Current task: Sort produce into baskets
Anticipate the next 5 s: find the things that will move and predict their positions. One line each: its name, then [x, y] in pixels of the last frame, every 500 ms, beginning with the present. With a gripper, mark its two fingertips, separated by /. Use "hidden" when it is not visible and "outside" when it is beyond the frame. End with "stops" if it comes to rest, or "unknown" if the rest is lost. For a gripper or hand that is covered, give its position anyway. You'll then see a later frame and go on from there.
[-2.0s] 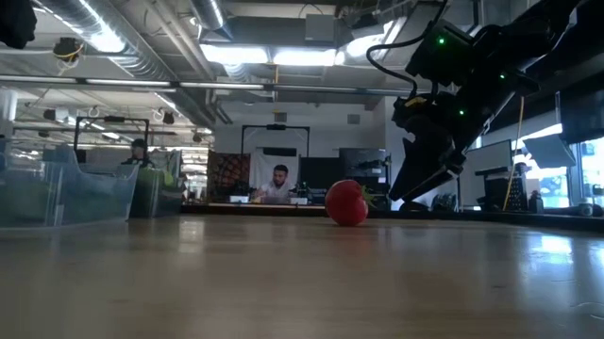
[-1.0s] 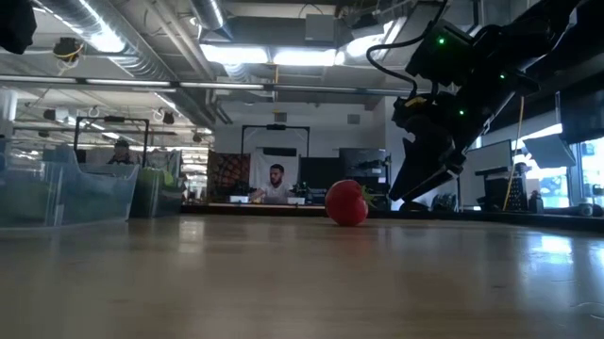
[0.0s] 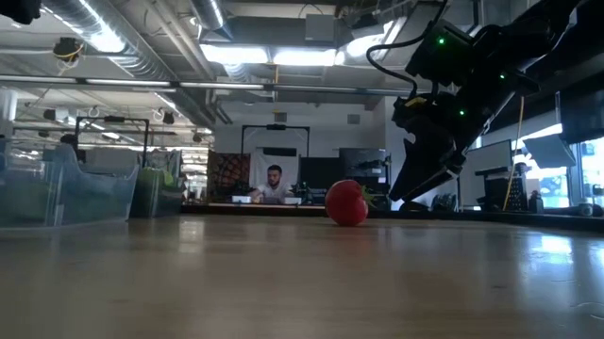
red tomato: [347, 202] [347, 202] [347, 202] [347, 202] [347, 202] [347, 202] [342, 202] [334, 175] [308, 78] [293, 28] [291, 13]
robot's left gripper: outside outside outside [32, 78]/outside [54, 93]/[27, 48] [58, 93]/[31, 50] [64, 94]/[43, 53] [136, 59]/[124, 3] [189, 41]/outside [219, 36]/outside [245, 20]/outside
robot's right gripper: [394, 196]/[405, 200] [394, 196]/[405, 200] [391, 194]/[402, 198] [357, 159]/[370, 166] [346, 157]/[361, 164] [336, 189]/[352, 193] [334, 193]/[346, 197] [330, 168]/[337, 174] [307, 46]/[308, 61] outside/[296, 17] outside

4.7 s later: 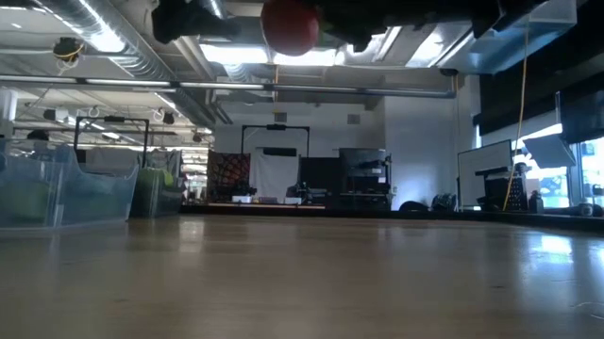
red tomato: [291, 24] [291, 7] [291, 0] [291, 0] hidden hidden hidden hidden hidden hidden hidden
robot's left gripper: [239, 32]/outside [250, 23]/outside [291, 14]/outside [299, 9]/outside outside outside outside outside outside outside outside
robot's right gripper: outside/[296, 17] outside outside outside outside [380, 95]/[371, 103] [390, 113]/[379, 118] stops

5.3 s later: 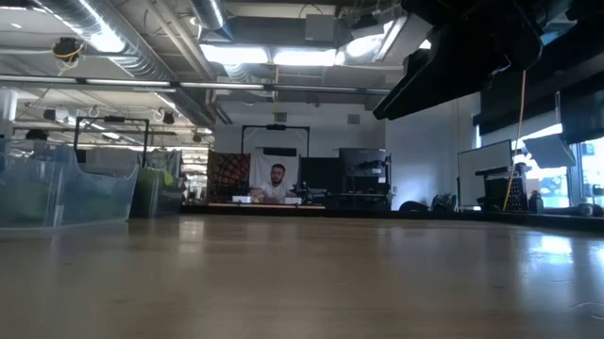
robot's left gripper: outside outside [107, 60]/[84, 7] [189, 65]/[187, 62] [227, 55]/[227, 55] [216, 58]/[216, 57] [182, 63]/[181, 63] [163, 81]/[163, 80] [163, 91]/[162, 91] stops
robot's right gripper: [390, 114]/[379, 117] [388, 111]/[378, 116] [386, 104]/[376, 113] [393, 91]/[386, 99] [373, 102]/[373, 102] [370, 103]/[370, 103] [378, 84]/[378, 85] [412, 80]/[412, 81] [449, 82]/[448, 82] [461, 98]/[461, 98] [461, 108]/[461, 109]

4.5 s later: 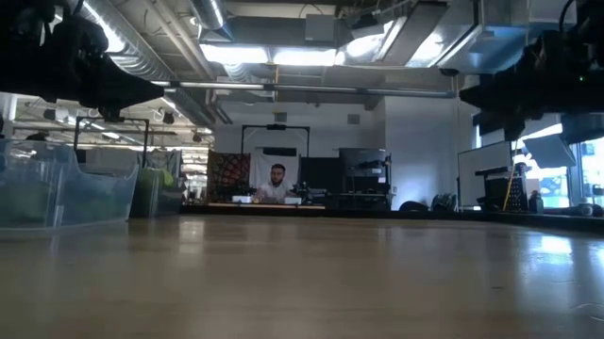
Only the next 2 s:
robot's right gripper: [461, 98]/[461, 98] [461, 108]/[461, 109] stops

